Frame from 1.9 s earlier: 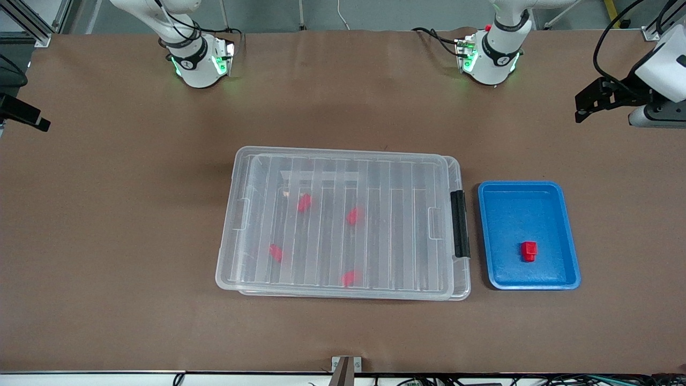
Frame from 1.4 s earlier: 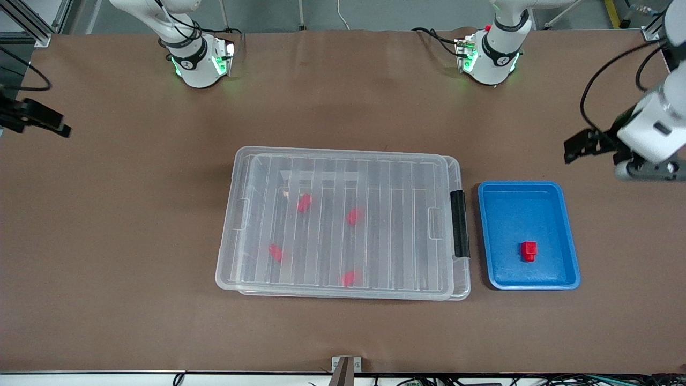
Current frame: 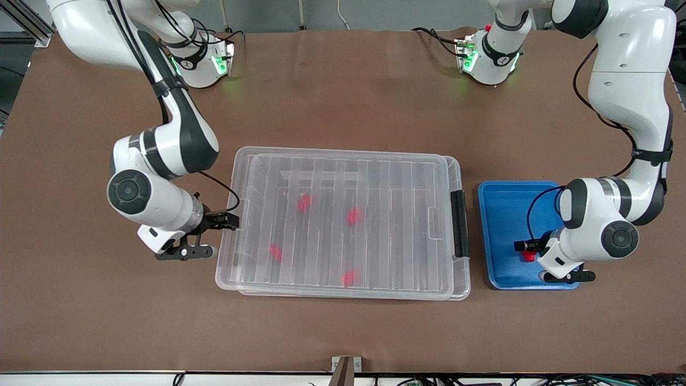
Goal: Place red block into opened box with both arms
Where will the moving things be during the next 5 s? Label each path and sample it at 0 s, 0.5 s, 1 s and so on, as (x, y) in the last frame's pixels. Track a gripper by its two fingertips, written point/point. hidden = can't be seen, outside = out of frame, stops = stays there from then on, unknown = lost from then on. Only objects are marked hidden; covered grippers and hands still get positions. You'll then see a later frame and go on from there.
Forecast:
clear plastic lid: (338, 223) (329, 224) (306, 223) (279, 222) (275, 221) stops
red block: (528, 251) (529, 253) (532, 257) (511, 242) hidden hidden hidden hidden hidden hidden (409, 225)
robot's left gripper: (518, 247)/(546, 246) (516, 250)/(528, 248) (529, 255)/(540, 255) (485, 231)/(499, 230) (412, 212)/(424, 211) (410, 219)/(421, 219) (404, 219)/(415, 219) (402, 222)/(414, 222) (401, 228)/(430, 227) (401, 227)/(432, 227) (417, 221)/(453, 220)
robot's right gripper: (200, 229)/(233, 227) (197, 232)/(230, 229) (168, 235)/(201, 230) (137, 229)/(171, 225) (119, 226)/(153, 221) (78, 209)/(118, 211) (5, 127)/(47, 134) outside/(41, 125) outside/(33, 122) stops

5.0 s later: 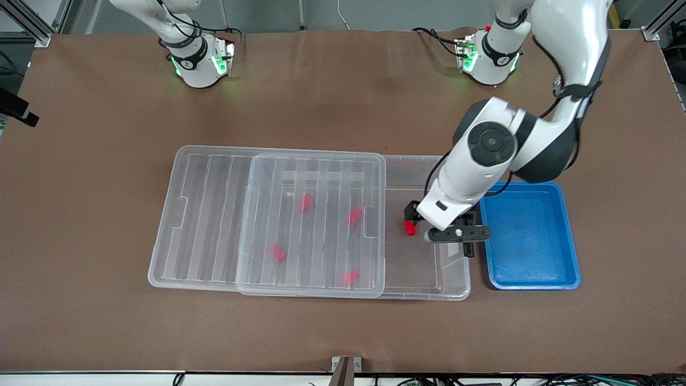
clear plastic lid: (272, 221) (272, 221) (272, 221) (272, 221) (277, 221) (284, 221) (305, 221) (323, 221) (331, 222) (338, 223) (340, 224)
robot's left gripper: (415, 222)/(450, 221) (493, 213)/(536, 210) (553, 166)/(603, 162) (580, 137)/(632, 135) (580, 119)/(628, 117) (565, 114)/(613, 114) (560, 113)/(608, 114) (555, 112)/(602, 113) (555, 112)/(603, 113) (555, 112)/(603, 113) (546, 112)/(594, 114)
robot's right gripper: outside/(35, 122) outside/(36, 123) (32, 150)/(58, 151) (110, 202)/(111, 202) (151, 210)/(151, 210) (176, 208)/(177, 208) (200, 204)/(200, 204) (216, 205)/(217, 205) (228, 209)/(228, 209) (229, 210)/(229, 210) (211, 216)/(215, 215)

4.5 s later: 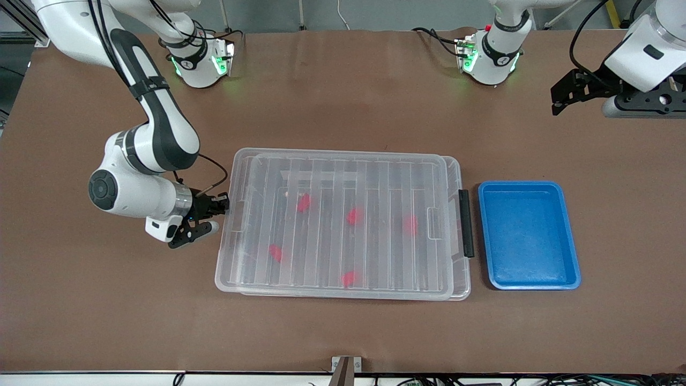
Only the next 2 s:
robot's right gripper: (228, 210)/(229, 210) (215, 215)/(219, 214) (88, 196)/(117, 189) (14, 150)/(55, 147) (2, 122)/(45, 128)

